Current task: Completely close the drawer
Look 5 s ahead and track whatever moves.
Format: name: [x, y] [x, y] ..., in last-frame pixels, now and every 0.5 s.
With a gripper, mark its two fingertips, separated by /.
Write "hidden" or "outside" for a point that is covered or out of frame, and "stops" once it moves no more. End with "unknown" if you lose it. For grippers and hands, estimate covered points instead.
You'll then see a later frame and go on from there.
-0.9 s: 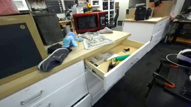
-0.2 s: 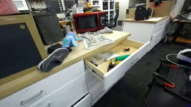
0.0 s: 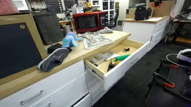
white wooden drawer with metal handle: [118, 62] [118, 62] [118, 62] [118, 62] [118, 62] [118, 62] [118, 62] [118, 62] [118, 61] [117, 61] [114, 59]
gripper: [158, 4]/[156, 6] [155, 8]/[152, 10] [151, 24]/[147, 26] [148, 33]/[144, 35] [147, 43]/[142, 45] [150, 51]/[146, 54] [144, 54]/[142, 56] [141, 56]/[141, 56] [138, 54]/[138, 54] [136, 55]/[136, 55] [133, 53]/[133, 53]

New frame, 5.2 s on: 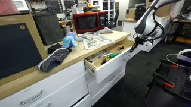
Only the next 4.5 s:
white wooden drawer with metal handle: [113, 59] [110, 57] [108, 56] [107, 55] stops
gripper: [131, 52]/[131, 52] [125, 49]/[125, 49] [119, 48]/[119, 48] [116, 52]/[116, 53] [131, 53]/[128, 56] [142, 52]/[139, 56] [144, 44]/[140, 47] [143, 31]/[139, 34] [144, 22]/[140, 25] [148, 15]/[143, 17]

